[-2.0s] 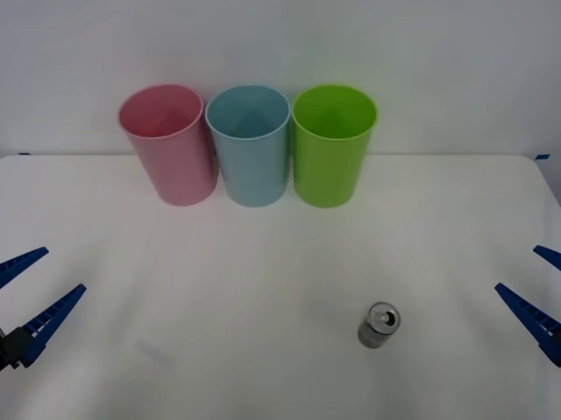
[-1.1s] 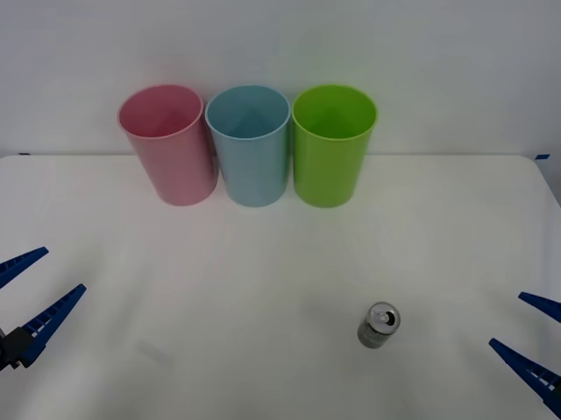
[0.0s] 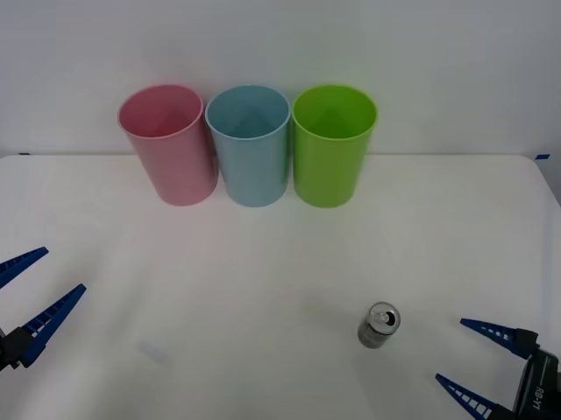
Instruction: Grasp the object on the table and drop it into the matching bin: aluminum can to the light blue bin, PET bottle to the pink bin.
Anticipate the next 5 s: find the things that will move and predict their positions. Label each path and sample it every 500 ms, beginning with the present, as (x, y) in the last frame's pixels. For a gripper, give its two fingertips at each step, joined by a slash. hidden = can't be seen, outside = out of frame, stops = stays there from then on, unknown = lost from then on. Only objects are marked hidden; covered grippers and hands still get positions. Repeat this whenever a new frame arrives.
aluminum can: (379, 325) (379, 325) (379, 325) (379, 325) (379, 325) (378, 324) (372, 321) (372, 315) (380, 294) (383, 247) (384, 196)
robot's right gripper: (440, 374)/(462, 323) (404, 360)/(429, 315) (383, 353)/(409, 310) (361, 345)/(389, 302) (345, 339)/(374, 298) (344, 333)/(367, 300) (355, 316)/(357, 313) (356, 308)/(358, 305) (362, 285)/(365, 282) (371, 237)/(374, 235) (365, 183)/(367, 181)

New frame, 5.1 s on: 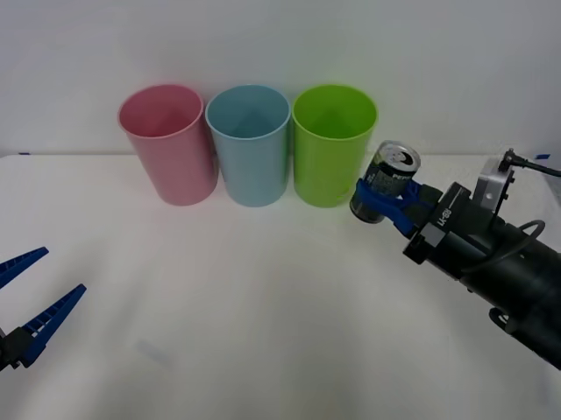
aluminum can: (385, 182) (347, 143) (309, 103) (279, 76) (266, 71) (254, 67) hidden hidden hidden hidden hidden
robot's right gripper: (361, 168)/(363, 166) (324, 114)/(328, 113) (285, 79)/(288, 78) (257, 61)/(261, 61) (238, 57)/(242, 57) (238, 55)/(242, 55) (220, 59)/(261, 56) (224, 70)/(277, 62) (255, 111)/(307, 94) (295, 173)/(347, 146) (352, 232)/(400, 198)

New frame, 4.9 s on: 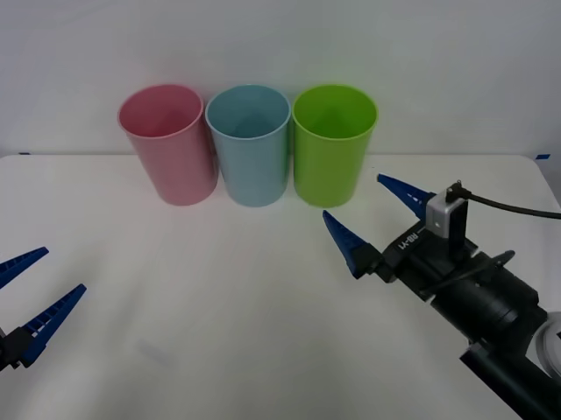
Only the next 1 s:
robot's right gripper: (336, 217)/(385, 184) (391, 268)/(437, 229) (439, 318)/(482, 270)

